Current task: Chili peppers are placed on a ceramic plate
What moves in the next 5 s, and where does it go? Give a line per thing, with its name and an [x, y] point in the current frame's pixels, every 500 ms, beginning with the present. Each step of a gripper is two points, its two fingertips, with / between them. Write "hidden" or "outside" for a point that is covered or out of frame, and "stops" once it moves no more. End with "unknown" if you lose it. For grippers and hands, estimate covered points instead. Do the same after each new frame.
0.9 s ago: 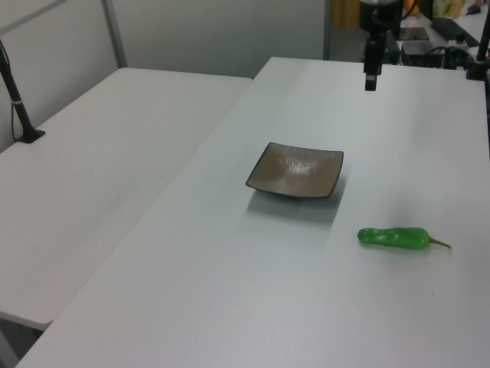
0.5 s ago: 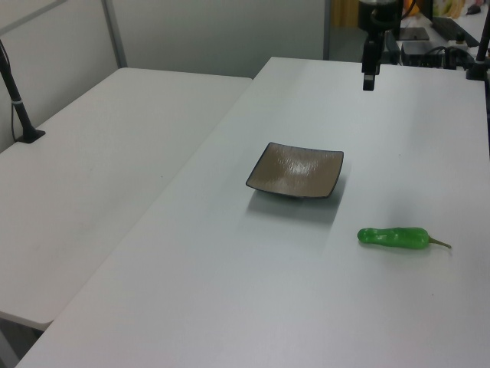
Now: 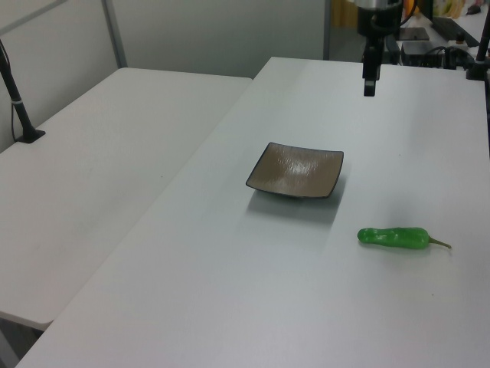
green chili pepper: [397, 238] [397, 238] [397, 238] [397, 238] [397, 238] [397, 236] [388, 214] [361, 165] [327, 142] [304, 152] [295, 163]
gripper: [374, 81]/[369, 96] [385, 119]/[393, 137] [407, 161]/[421, 182] [405, 193]/[418, 216] [395, 220]/[405, 244] [399, 234]/[404, 247] [396, 223]/[401, 235] [365, 158]/[365, 168] [333, 140]/[330, 148] [310, 156]/[306, 164] [299, 166]/[295, 173]

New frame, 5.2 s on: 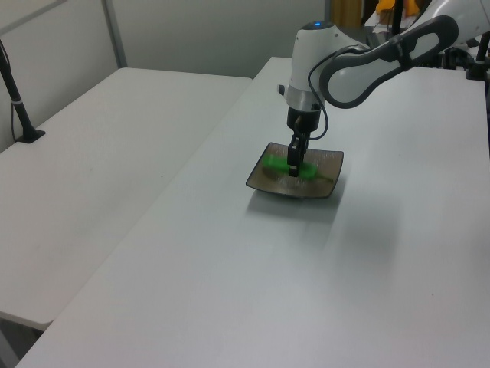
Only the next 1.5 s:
gripper: [298, 167]/[293, 176] [299, 158]/[291, 174] [318, 113]/[310, 128] [355, 66]/[349, 80]

